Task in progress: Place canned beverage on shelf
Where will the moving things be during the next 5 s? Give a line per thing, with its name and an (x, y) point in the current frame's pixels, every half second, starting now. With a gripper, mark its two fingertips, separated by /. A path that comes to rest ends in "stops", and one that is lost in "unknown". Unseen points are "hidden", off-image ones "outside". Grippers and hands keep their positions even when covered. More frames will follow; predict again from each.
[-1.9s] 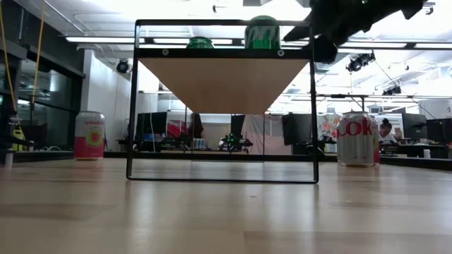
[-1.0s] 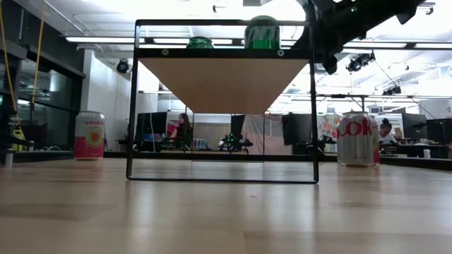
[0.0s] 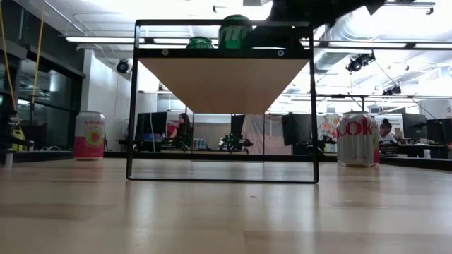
green Sprite can: (235, 47) (235, 47) (237, 47) (238, 48) (240, 49) (241, 51) (242, 52) (244, 52) (245, 52) (244, 53) (239, 54)
robot's left gripper: outside (190, 24)/(193, 20) (226, 41)/(226, 41) (225, 47)/(225, 47) (223, 50)/(223, 50) (221, 52)/(221, 52) (221, 52)/(221, 52) (219, 51)/(219, 51) (226, 33)/(226, 33) outside outside
robot's right gripper: (245, 45)/(245, 45) (262, 34)/(262, 34) (254, 49)/(254, 49) (249, 48)/(249, 48) (254, 50)/(254, 50) (258, 50)/(258, 50) (260, 46)/(260, 46) (260, 38)/(260, 38) (264, 34)/(264, 34) (269, 50)/(269, 50) (247, 56)/(247, 56)

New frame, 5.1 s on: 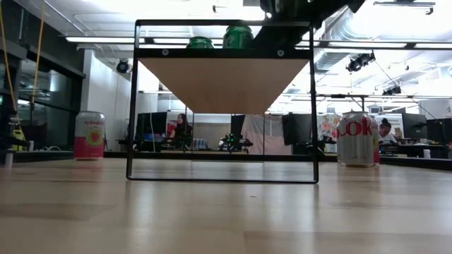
green Sprite can: (238, 54) (234, 57) (235, 58) (229, 60) stops
robot's right gripper: (243, 58)/(243, 58) (240, 59)/(240, 59) (249, 60)/(249, 60) (238, 63)/(238, 63) (248, 51)/(248, 51) (296, 4)/(296, 4) outside outside outside outside outside

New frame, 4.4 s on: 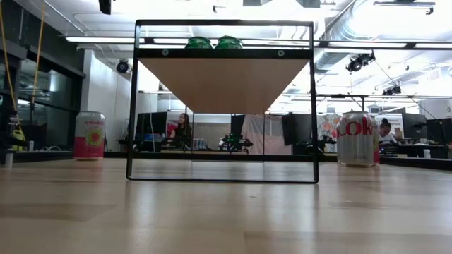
green Sprite can: hidden hidden hidden hidden hidden hidden hidden hidden hidden (175, 3) (188, 5)
robot's left gripper: outside outside outside outside outside outside outside outside outside (178, 13)/(182, 1) (196, 4)/outside

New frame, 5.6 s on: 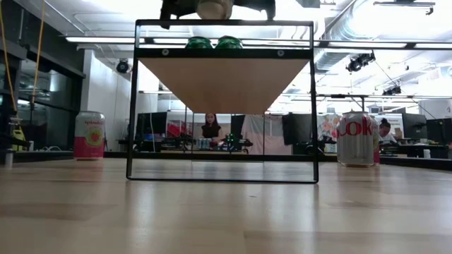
green Sprite can: (215, 8) (217, 5) (228, 4) (241, 16) (251, 35) (261, 54) (259, 57) stops
robot's left gripper: (219, 5)/outside outside (222, 2)/outside outside outside outside outside outside outside outside outside
robot's right gripper: outside/(223, 2) outside outside outside/(262, 7) (254, 10)/(263, 33) (246, 34)/(257, 50) (244, 48)/(255, 59) (241, 41)/(255, 55) (249, 12)/(261, 27) (298, 25)/(299, 29) (275, 56)/(275, 56)

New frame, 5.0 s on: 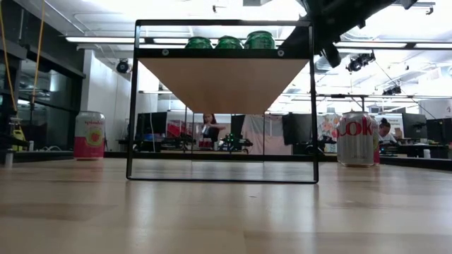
silver Diet Coke can: (355, 139) (355, 139) (355, 139) (355, 139) (355, 139) (355, 139) (355, 139) (356, 139) (359, 139) (360, 135) (338, 65)
robot's right gripper: (275, 56)/(275, 56) (269, 57)/(269, 57) (270, 46)/(270, 46) outside outside outside/(288, 8) (333, 42)/(359, 53) (336, 99)/(371, 108) (342, 121)/(379, 126) (344, 127)/(372, 128) (332, 67)/(354, 71)

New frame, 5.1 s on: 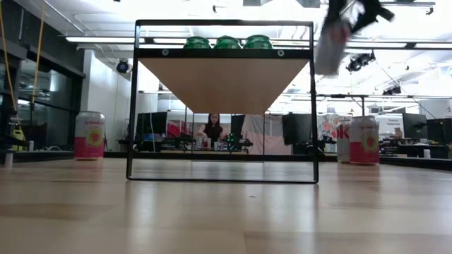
robot's left gripper: outside outside outside outside outside outside outside outside outside outside (183, 10)/outside
robot's right gripper: (323, 39)/(342, 47) outside outside outside outside outside outside outside outside outside outside

